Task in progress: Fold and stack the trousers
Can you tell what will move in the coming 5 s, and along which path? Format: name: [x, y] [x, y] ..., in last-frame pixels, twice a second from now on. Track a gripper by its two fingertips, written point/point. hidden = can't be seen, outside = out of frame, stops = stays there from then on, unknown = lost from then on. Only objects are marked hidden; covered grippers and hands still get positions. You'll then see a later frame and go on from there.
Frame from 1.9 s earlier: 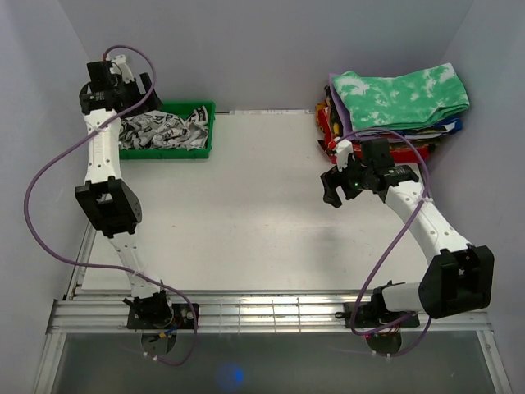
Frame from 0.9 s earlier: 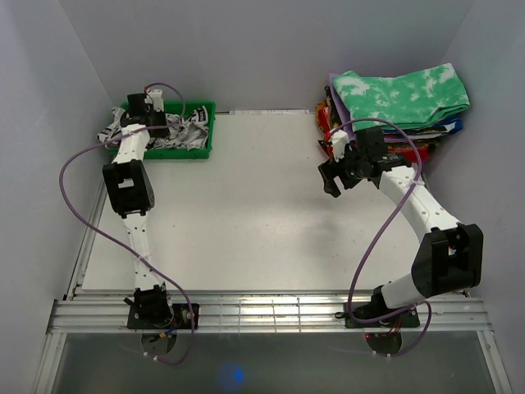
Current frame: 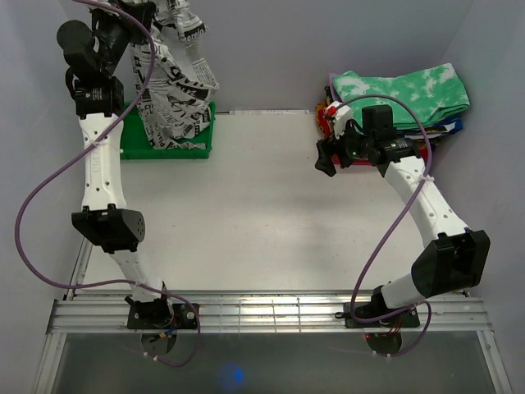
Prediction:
newspaper-print trousers: [173, 80] [192, 93] [250, 156] [274, 189] [285, 205] [287, 207] [290, 203] [298, 206] [305, 209] [309, 208] [311, 207]
robot's left gripper: [151, 2]/[151, 2] [175, 19]/[175, 19] [320, 158]/[320, 159] [264, 140]/[280, 141] [165, 153]/[181, 143] [182, 175]/[194, 162] [189, 154]/[189, 154] [165, 127]/[165, 127] [241, 104]/[242, 105] [205, 135]/[221, 136] [198, 165]/[215, 161]
robot's right gripper: [316, 165]/[333, 149] [310, 158]/[327, 141] [371, 172]/[394, 167] [358, 195]/[379, 186] [291, 246]/[293, 224] [289, 251]/[291, 235] [303, 246]/[303, 246] [357, 251]/[357, 251] [372, 260]/[372, 260] [371, 250]/[371, 250] [372, 250]/[372, 250]

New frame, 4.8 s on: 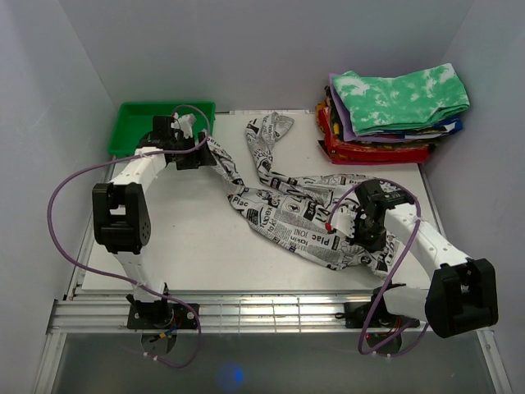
newspaper-print trousers: [310, 207] [313, 207] [312, 206] [310, 202] [307, 204] [304, 205] [305, 206] [303, 206] [302, 201] [304, 199] [305, 203]
robot's left gripper: [198, 166]/[215, 163] [212, 157]/[215, 156] [181, 146]/[181, 146] [152, 199]/[152, 199] [168, 185]/[168, 185] [135, 176]/[154, 177] [133, 181]/[147, 177] [144, 179]/[151, 175] [126, 183]/[126, 183] [108, 175]/[108, 175] [109, 173]/[130, 167]
robot's right gripper: [371, 250]/[371, 250] [380, 251]/[380, 251] [386, 251]/[386, 250] [383, 238]/[383, 238] [387, 236]/[387, 235] [393, 235]/[394, 235] [394, 237]/[394, 237] [395, 238]/[395, 238] [397, 239]/[397, 239] [393, 237]/[393, 237] [400, 225]/[408, 211]

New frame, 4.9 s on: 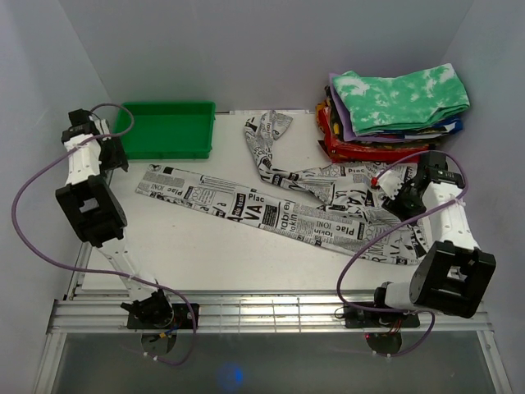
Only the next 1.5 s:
newspaper-print trousers: [305, 203] [303, 207] [301, 213] [299, 218]
robot's left gripper: [108, 175]/[128, 170] [151, 188]/[160, 189] [126, 243]/[136, 244] [142, 144]/[160, 150]
robot's right gripper: [404, 222]/[411, 210] [399, 229]/[403, 224] [391, 208]/[393, 206] [362, 213]/[366, 209]

